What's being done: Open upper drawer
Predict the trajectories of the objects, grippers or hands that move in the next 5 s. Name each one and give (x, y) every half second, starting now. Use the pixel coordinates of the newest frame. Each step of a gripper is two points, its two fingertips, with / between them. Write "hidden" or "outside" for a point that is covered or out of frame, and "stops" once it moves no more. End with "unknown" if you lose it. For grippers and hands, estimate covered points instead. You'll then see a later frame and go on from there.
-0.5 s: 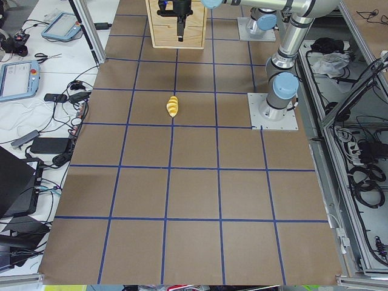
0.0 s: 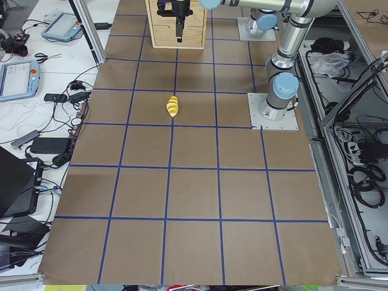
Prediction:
black two-finger gripper: (179, 42)/(179, 38) (179, 42)/(179, 38) (179, 42)/(179, 39) (178, 41)/(178, 37) (174, 35)/(174, 32) (170, 30)/(171, 27) (169, 28)/(170, 25) (170, 30)/(170, 27) (170, 31)/(170, 28) (170, 33)/(170, 30) (170, 35)/(170, 32)

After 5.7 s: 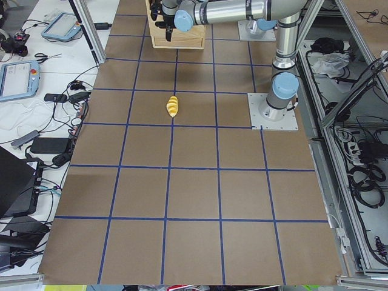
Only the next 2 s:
black two-finger gripper: (169, 41)/(169, 38) (168, 45)/(168, 41) (167, 48)/(167, 44) stops

